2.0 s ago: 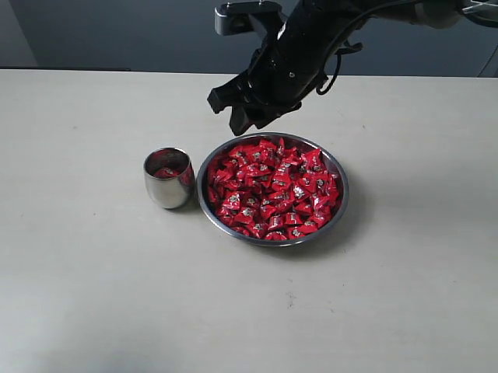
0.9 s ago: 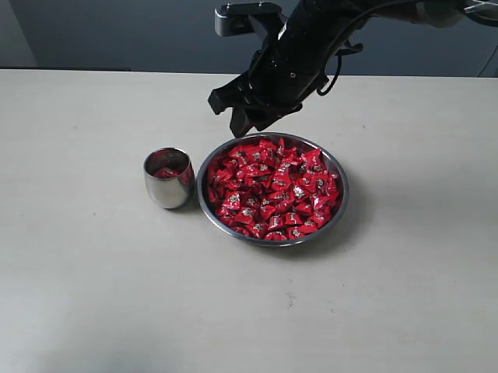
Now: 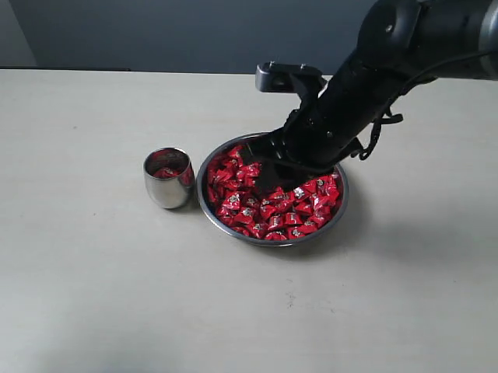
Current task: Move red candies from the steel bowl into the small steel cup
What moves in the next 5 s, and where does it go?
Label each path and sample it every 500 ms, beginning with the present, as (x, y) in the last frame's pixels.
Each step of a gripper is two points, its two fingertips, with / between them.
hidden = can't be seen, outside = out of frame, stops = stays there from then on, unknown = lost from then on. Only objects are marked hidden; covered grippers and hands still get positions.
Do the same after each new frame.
red wrapped candy: (243, 174) (243, 176) (241, 171) (210, 155) (163, 148) (162, 167) stops
robot's right gripper: (254, 189)/(278, 186) (223, 179)/(245, 178) (231, 189)/(242, 186) (205, 163)/(217, 162) (150, 151)/(162, 150) (152, 159)/(171, 157) (185, 142)/(205, 136) (216, 120)/(236, 116) (233, 130)/(253, 125) (242, 131)/(262, 125) (239, 158)/(258, 153)

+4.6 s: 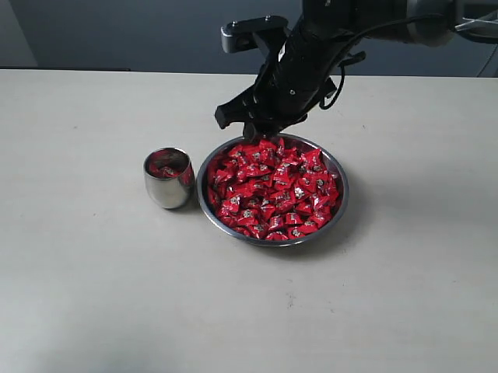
red wrapped candy: (244, 190) (244, 190) (244, 190) (244, 190) (244, 191) (244, 194) (243, 194) (238, 198) (237, 191) (237, 183) (239, 181)
robot's right gripper: (241, 141)/(261, 135) (239, 165)/(259, 160) (241, 182)/(260, 177) (243, 189)/(262, 184) (239, 188)/(259, 183) (230, 198)/(250, 194) (218, 196)/(247, 192) (233, 202)/(234, 202) (233, 184)/(233, 184) (239, 179)/(240, 179) (242, 176)/(242, 176)

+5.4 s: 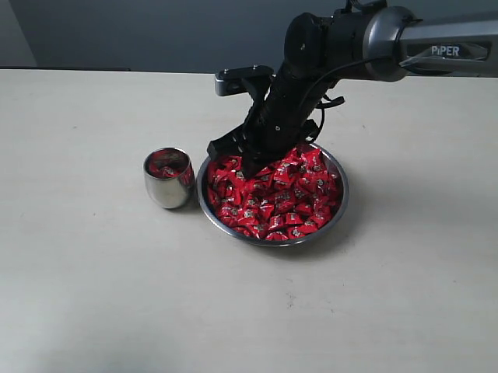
red wrapped candy: (240, 180) (240, 181) (238, 181) (228, 174) (193, 143) (176, 157) stops
robot's right gripper: (242, 176)/(242, 176) (244, 183)/(245, 183) (241, 178)/(241, 178) (238, 180)/(238, 180) (186, 139)/(186, 139) (162, 157)/(183, 149) (216, 143)/(238, 138) (200, 166)/(222, 166) (215, 179)/(221, 179) (211, 184)/(238, 181) (227, 191)/(228, 191)

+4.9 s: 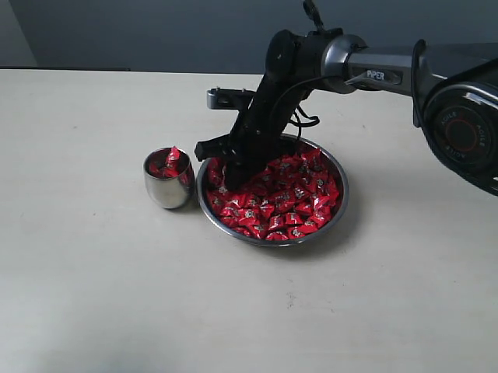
red wrapped candy: (226, 190) (229, 170) (203, 158) (161, 149) (173, 158) stops
robot's right gripper: (226, 191)/(227, 190) (231, 172)/(232, 172) (217, 148)/(218, 148) (162, 150)/(163, 150) (170, 158)/(179, 156) (157, 129)/(178, 126) (160, 120)/(184, 119) (200, 145)/(216, 145) (229, 135)/(245, 134) (235, 123)/(251, 120) (240, 119)/(256, 115)

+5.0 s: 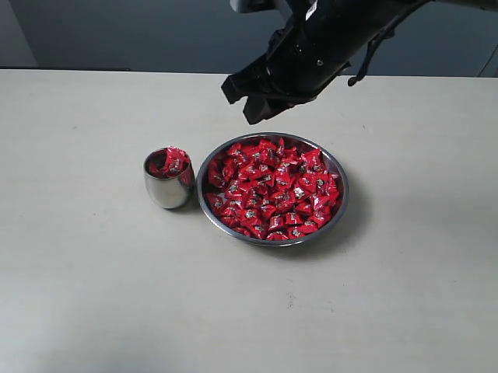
red wrapped candy: (249, 171) (249, 171) (249, 173) (249, 171) (249, 172) (232, 165) (194, 150) (153, 148) (162, 158) stops
robot's right gripper: (240, 119)/(256, 115) (240, 112)/(255, 107) (228, 175)/(258, 170) (231, 173)/(261, 171) (243, 174)/(254, 173) (251, 166)/(251, 166) (187, 151)/(187, 151) (147, 151)/(147, 151) (161, 158)/(166, 157) (170, 124)/(196, 117) (243, 138)/(266, 139)

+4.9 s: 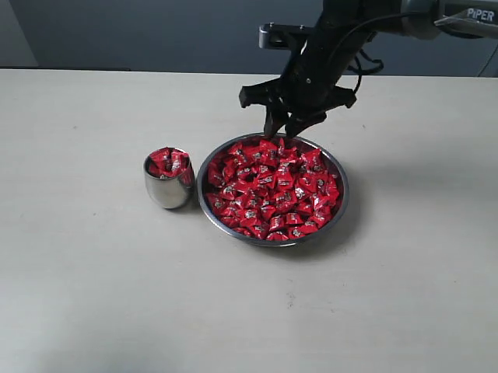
robot's right gripper: (261, 137)/(284, 137) (231, 151)/(252, 154) (229, 153)/(249, 154) (233, 160)/(234, 160) (236, 144)/(237, 144) (230, 159)/(239, 159) (227, 155)/(245, 156) (238, 164)/(239, 164) (236, 153)/(236, 153) (230, 139)/(244, 140) (226, 158)/(246, 159)

